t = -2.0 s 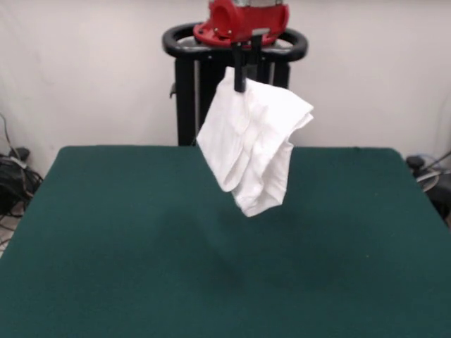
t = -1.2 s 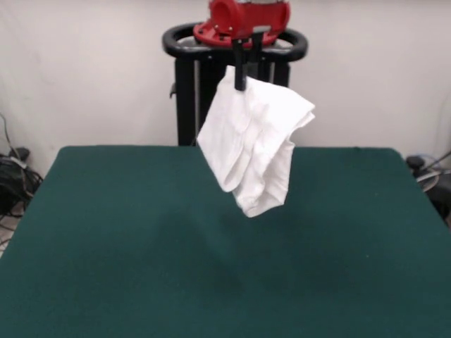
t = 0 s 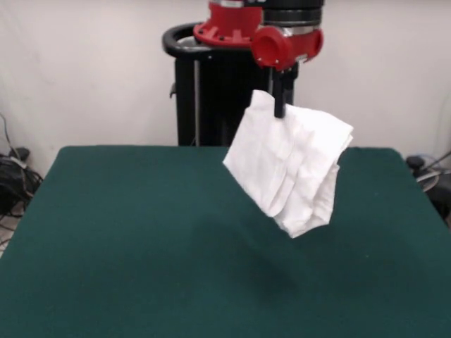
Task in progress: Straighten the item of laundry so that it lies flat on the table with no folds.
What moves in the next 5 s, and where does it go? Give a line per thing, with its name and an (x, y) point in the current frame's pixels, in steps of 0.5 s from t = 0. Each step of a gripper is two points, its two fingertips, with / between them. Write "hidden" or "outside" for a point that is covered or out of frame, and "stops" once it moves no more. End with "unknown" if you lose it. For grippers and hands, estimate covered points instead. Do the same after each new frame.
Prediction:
white cloth: (290, 161) (301, 175) (308, 178) (306, 210) (304, 226) stops
gripper: (287, 111)/(287, 111) (300, 131)/(300, 131) (312, 132)/(312, 132) (318, 127)/(310, 136) (313, 128)/(304, 136) (306, 133)/(296, 141) (297, 141)/(283, 148) (324, 161)/(311, 171) (368, 174)/(357, 188) (372, 187)/(363, 202) (374, 206)/(368, 221)

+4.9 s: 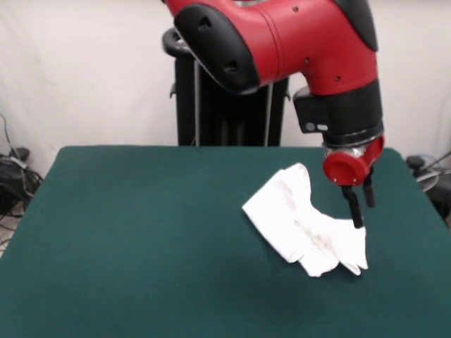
gripper: (374, 203)/(367, 218) (370, 215)/(366, 230) (364, 219)/(361, 234) (375, 231)/(374, 244) (378, 237)/(378, 250) (370, 253)/(369, 266) (363, 258)/(361, 272) (358, 257)/(355, 271) (355, 257)/(352, 272) (356, 259)/(352, 273) (354, 261)/(350, 276)

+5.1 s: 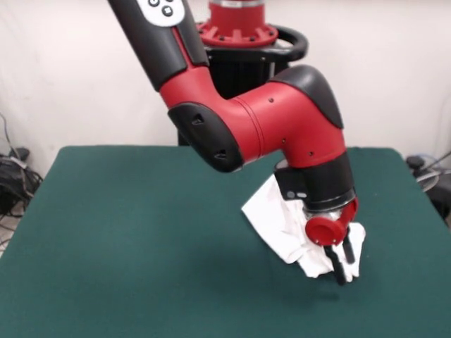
white cloth: (302, 227) (302, 227) (303, 227) (303, 227) (303, 226) (303, 226) (303, 226) (303, 225) (308, 220) (330, 220) (325, 236)
gripper: (355, 261)/(350, 276) (355, 261)/(350, 276) (360, 260)/(353, 276) (363, 259)/(357, 275) (370, 252)/(365, 268) (370, 252)/(365, 268) (367, 260)/(367, 260) (368, 259)/(368, 259) (393, 207)/(393, 207) (390, 151)/(390, 151) (382, 97)/(382, 97)

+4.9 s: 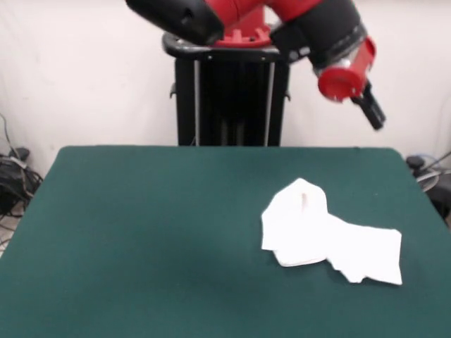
gripper: (380, 87)/(380, 87) (373, 67)/(373, 67) (372, 114)/(372, 114) (362, 153)/(362, 153) (341, 172)/(341, 172) (321, 176)/(321, 176) (308, 175)/(308, 178) (308, 171)/(307, 186) (315, 176)/(314, 190) (321, 179)/(319, 192) (325, 180)/(323, 193)

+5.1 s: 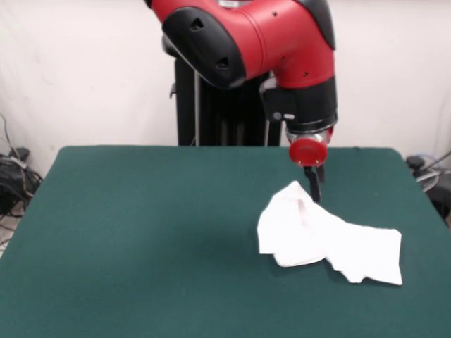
gripper: (325, 180)/(322, 193) (327, 181)/(325, 194) (334, 179)/(333, 192) (339, 179)/(339, 192) (335, 178)/(334, 191) (321, 180)/(322, 192) (316, 182)/(317, 193) (308, 185)/(307, 196) (305, 191)/(304, 202) (300, 195)/(298, 207) (296, 196)/(293, 209)

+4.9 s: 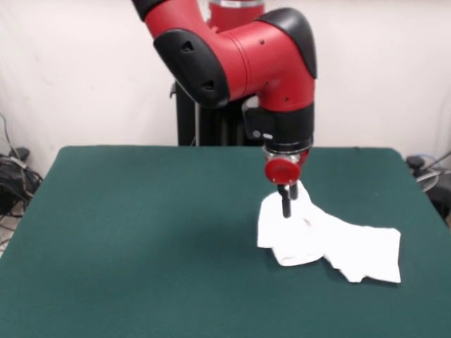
gripper: (296, 196)/(292, 209) (296, 203)/(296, 203) (297, 203)/(297, 203) (308, 186)/(308, 186) (301, 161)/(301, 161) (340, 166)/(340, 166) (354, 179)/(354, 179) (331, 189)/(331, 189) (324, 191)/(324, 191) (325, 195)/(325, 195) (315, 198)/(315, 198)

